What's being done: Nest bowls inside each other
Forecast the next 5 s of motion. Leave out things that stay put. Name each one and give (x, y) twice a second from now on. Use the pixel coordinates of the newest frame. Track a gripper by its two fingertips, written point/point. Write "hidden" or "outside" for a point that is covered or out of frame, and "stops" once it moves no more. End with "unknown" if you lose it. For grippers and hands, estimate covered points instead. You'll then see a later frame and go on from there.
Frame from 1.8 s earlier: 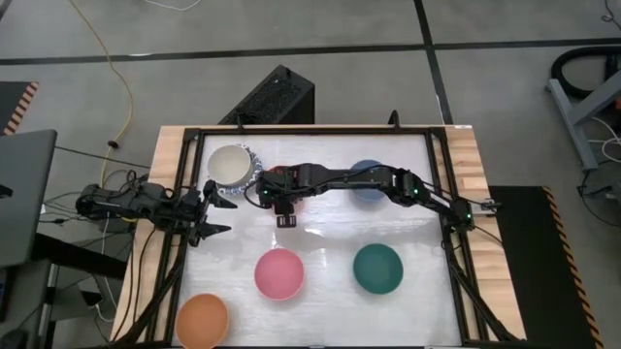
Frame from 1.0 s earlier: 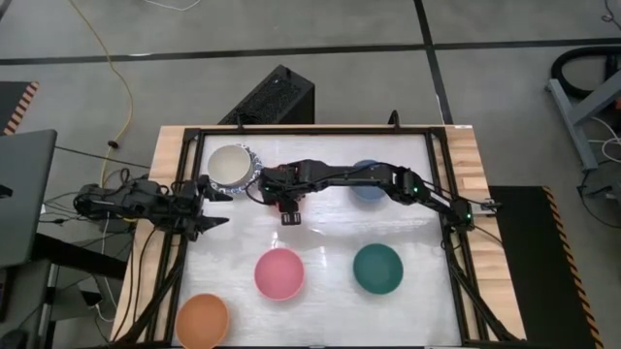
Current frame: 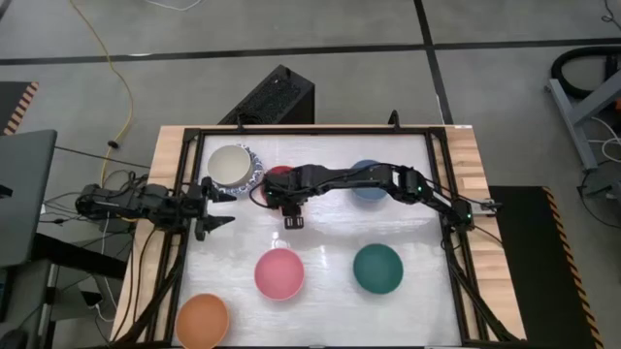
red bowl: (281, 188) (279, 169) (270, 151) (235, 135) (232, 144) (231, 155) (229, 161) stops
robot's left gripper: (236, 200)/(234, 218) (236, 201)/(234, 219) (236, 201)/(233, 220) (236, 201)/(233, 220) (236, 201)/(232, 221) (236, 201)/(232, 221) (236, 201)/(232, 221) (233, 199)/(229, 218) (200, 170)/(202, 187) stops
robot's right gripper: (284, 211)/(284, 201) (284, 200)/(284, 199) (266, 174)/(266, 174) (231, 160)/(231, 160) (230, 172)/(230, 172) (234, 178)/(234, 177) (234, 182)/(233, 174) (249, 173)/(248, 160) (328, 163)/(333, 153) (359, 186)/(365, 177) (355, 197)/(361, 189)

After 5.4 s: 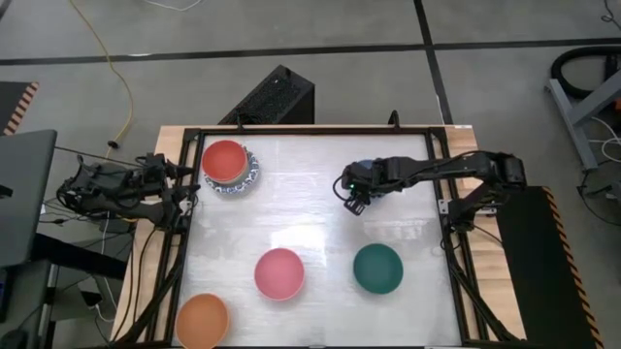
blue bowl: (370, 180) (370, 180) (370, 178) (355, 162) (313, 138) (278, 143) (244, 149) (229, 151) (231, 149) (225, 158) (220, 160)
robot's right gripper: (352, 193)/(358, 185) (350, 193)/(356, 185) (356, 197)/(360, 191) (341, 181)/(342, 181) (300, 152)/(301, 151) (241, 161)/(241, 161) (231, 170)/(231, 170) (233, 177)/(233, 176) (235, 174)/(235, 173) (235, 175)/(234, 171) (234, 178)/(231, 169)

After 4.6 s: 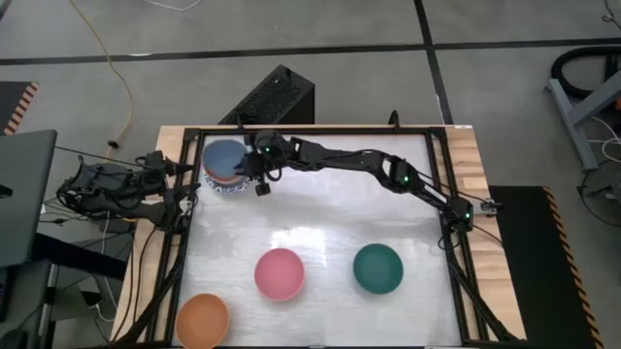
pink bowl: (279, 274) (279, 274) (279, 274) (279, 274) (279, 274) (279, 274) (279, 274) (280, 271) (272, 248) (244, 198) (225, 156)
robot's left gripper: (195, 168)/(200, 184) (195, 171)/(200, 187) (201, 165)/(211, 178) (211, 163)/(215, 165) (224, 177)/(224, 177) (232, 192)/(233, 194) (230, 219)/(226, 238) (219, 200)/(216, 220) (205, 177)/(206, 195) (190, 158)/(193, 173) (189, 155)/(192, 170)
robot's right gripper: (235, 174)/(233, 168) (234, 181)/(232, 171) (247, 209)/(244, 200) (269, 224)/(267, 214) (275, 227)/(274, 218) (285, 248)/(286, 236) (281, 254)/(282, 239) (285, 254)/(285, 247) (276, 226)/(276, 226) (246, 181)/(246, 180) (237, 132)/(237, 132)

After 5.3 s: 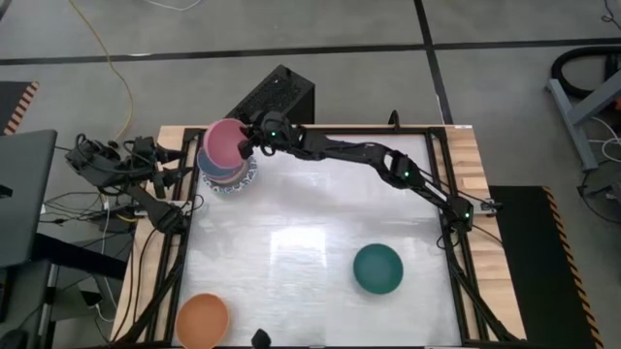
pink bowl: (226, 143) (225, 145) (223, 149) (221, 153) stops
dark green bowl: (378, 269) (378, 269) (378, 269) (378, 269) (378, 269) (378, 269) (380, 268) (383, 264) (374, 255) (341, 205) (289, 143)
robot's left gripper: (188, 154)/(192, 169) (187, 153)/(192, 168) (187, 153)/(192, 168) (188, 154)/(193, 168) (195, 168)/(198, 183) (195, 169)/(198, 185) (195, 170)/(198, 186) (195, 168)/(198, 184) (195, 169)/(198, 185) (195, 169)/(198, 186) (194, 163)/(198, 178)
robot's right gripper: (240, 127)/(240, 127) (238, 130)/(238, 130) (238, 138)/(239, 138) (233, 139)/(238, 133) (248, 150)/(252, 142) (317, 219)/(322, 212) (345, 279)/(356, 268) (356, 282)/(368, 273) (355, 270)/(356, 269) (327, 224)/(327, 223) (274, 157)/(274, 156)

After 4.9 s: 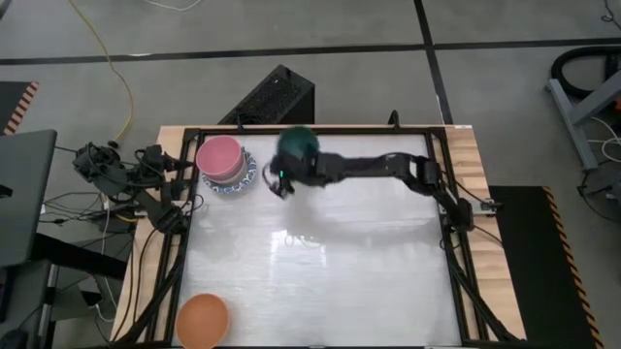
dark green bowl: (298, 148) (253, 122) (243, 125) (232, 127) (224, 130) (224, 139) (218, 151) stops
robot's left gripper: (194, 165)/(198, 181) (192, 158)/(198, 173) (192, 157)/(197, 172) (192, 157)/(197, 172) (192, 157)/(197, 172) (192, 158)/(198, 173) (193, 160)/(198, 175) (200, 192)/(199, 208) (211, 257)/(206, 275) (211, 280)/(207, 299) (207, 289)/(205, 297)
robot's right gripper: (283, 168)/(283, 168) (248, 147)/(248, 147) (241, 160)/(240, 159) (229, 150)/(229, 149) (231, 157)/(231, 157) (232, 162)/(231, 157) (228, 175)/(226, 164) (243, 234)/(236, 223) (266, 250)/(261, 237) (273, 249)/(270, 236) (270, 250)/(267, 237)

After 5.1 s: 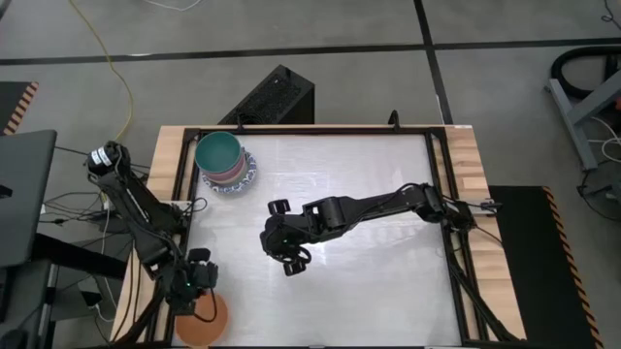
orange bowl: (201, 320) (227, 253) (240, 194) (236, 164) (236, 165) (250, 179) (275, 174) (283, 145) (286, 128) (273, 104) (265, 93)
robot's left gripper: (207, 290)/(206, 294) (224, 240)/(224, 240) (223, 181)/(223, 181) (216, 156)/(216, 156) (216, 156)/(216, 156) (242, 180)/(242, 180) (259, 154)/(259, 154) (266, 128)/(266, 128) (263, 112)/(263, 112) (246, 91)/(246, 91) (241, 86)/(241, 86)
robot's right gripper: (270, 250)/(266, 237) (271, 224)/(274, 211) (276, 198)/(282, 187) (265, 183)/(272, 174) (250, 165)/(257, 154) (255, 170)/(261, 159) (286, 189)/(293, 182) (309, 162)/(319, 156) (309, 147)/(319, 141) (282, 125)/(288, 117) (265, 103)/(271, 95)

